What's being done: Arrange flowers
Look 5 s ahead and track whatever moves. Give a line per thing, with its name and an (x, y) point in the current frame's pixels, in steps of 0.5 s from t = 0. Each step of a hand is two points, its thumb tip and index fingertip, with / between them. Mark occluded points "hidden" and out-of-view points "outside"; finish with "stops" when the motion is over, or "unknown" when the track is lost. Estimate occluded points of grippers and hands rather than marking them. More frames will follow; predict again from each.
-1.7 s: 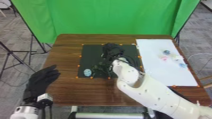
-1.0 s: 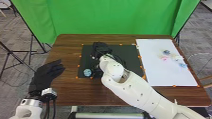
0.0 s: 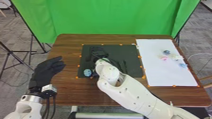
left hand: (55, 71)/(65, 65) (55, 72)/(66, 65) (55, 72)/(66, 66) (49, 75)/(59, 68) (46, 79)/(56, 73) (45, 85)/(55, 78) (44, 86)/(54, 79) (44, 87)/(54, 80) (45, 87)/(55, 80) (47, 87)/(57, 80) (48, 86)/(58, 80)
right hand: (88, 61)/(87, 59) (90, 61)/(86, 57) (91, 62)/(87, 58) (91, 63)/(87, 59) (91, 66)/(86, 62) (89, 70)/(85, 65) (84, 70)/(83, 64) (78, 69)/(81, 61) (101, 64)/(103, 55) (168, 51)/(161, 45) (190, 56)/(183, 52)

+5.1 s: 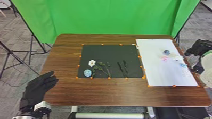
small light blue flower: (183, 65) (183, 65) (183, 65) (183, 65) hidden hidden hidden hidden (170, 52) (154, 50) (128, 47)
right hand: (193, 57)/(185, 54) (190, 70)/(185, 68) (190, 61)/(184, 59) (187, 64)/(181, 62) (185, 66)/(179, 64) (184, 67)/(179, 66) (184, 68)/(181, 67) (182, 68)/(180, 66) (176, 59)/(174, 57) (157, 52)/(155, 50) (131, 49)/(128, 47)

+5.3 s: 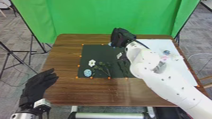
small light blue flower: (112, 45) hidden hidden hidden hidden (99, 66) stops
left hand: (48, 84)/(58, 77) (49, 82)/(59, 75) (50, 80)/(60, 73) (50, 79)/(60, 73) (50, 79)/(61, 72) (51, 79)/(61, 72) (50, 81)/(60, 75) (50, 83)/(60, 76) (51, 83)/(61, 76) stops
right hand: (115, 47)/(112, 45) (108, 54)/(105, 52) (101, 62)/(99, 60) (100, 64)/(98, 62) (101, 64)/(98, 61) (102, 64)/(98, 61) (111, 57)/(106, 55) (126, 53)/(120, 52) (151, 55)/(145, 55) (163, 58)/(157, 58) (167, 61)/(162, 61)

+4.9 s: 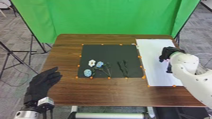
pink flower: (165, 59) (168, 62) (170, 64) hidden hidden hidden hidden (111, 63) (109, 63) (107, 63) (107, 63)
left hand: (52, 82)/(62, 76) (52, 82)/(62, 75) (52, 82)/(62, 75) (52, 82)/(62, 76) (51, 83)/(61, 76) (51, 82)/(61, 76) (51, 80)/(61, 73) (52, 78)/(62, 71) (52, 78)/(63, 71) (53, 78)/(63, 71) (52, 80)/(62, 74)
right hand: (167, 61)/(161, 61) (168, 63)/(164, 62) (166, 62)/(163, 62) (157, 58)/(154, 57) (148, 54)/(145, 53) (118, 53)/(115, 51) (109, 58)/(106, 56) (110, 62)/(108, 61) (111, 63)/(107, 61) (113, 62)/(108, 59) (128, 57)/(122, 55)

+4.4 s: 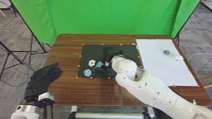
wide cream flower: (178, 58) hidden hidden hidden (178, 58) (178, 59) (179, 61) (172, 58) (148, 53) (124, 49) (120, 53)
left hand: (53, 78)/(63, 71) (52, 80)/(62, 73) (51, 82)/(62, 75) (52, 83)/(62, 76) (53, 83)/(64, 76) stops
right hand: (111, 63)/(106, 60) (126, 57)/(120, 55) (142, 52)/(135, 51) (163, 53)/(156, 52) (177, 57)/(171, 57) (180, 60)/(176, 59) (180, 62)/(177, 61) (174, 60)/(172, 58) (150, 55)/(148, 54) (127, 51)/(124, 49) (122, 55)/(120, 53)

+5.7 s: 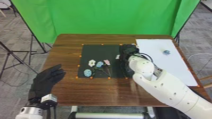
dark blue-grey flower: (167, 53) hidden hidden hidden (167, 53) (166, 55) (166, 57) (165, 59) (155, 57) (142, 63) (129, 70)
right hand: (124, 59)/(121, 58) (129, 56)/(125, 54) (134, 52)/(129, 51) (139, 49)/(132, 48) (163, 52)/(156, 52) (168, 55)/(163, 55) (168, 58)/(165, 57) (166, 59)/(163, 58) (157, 58)/(154, 56) (144, 63)/(141, 61) (131, 70)/(128, 68)

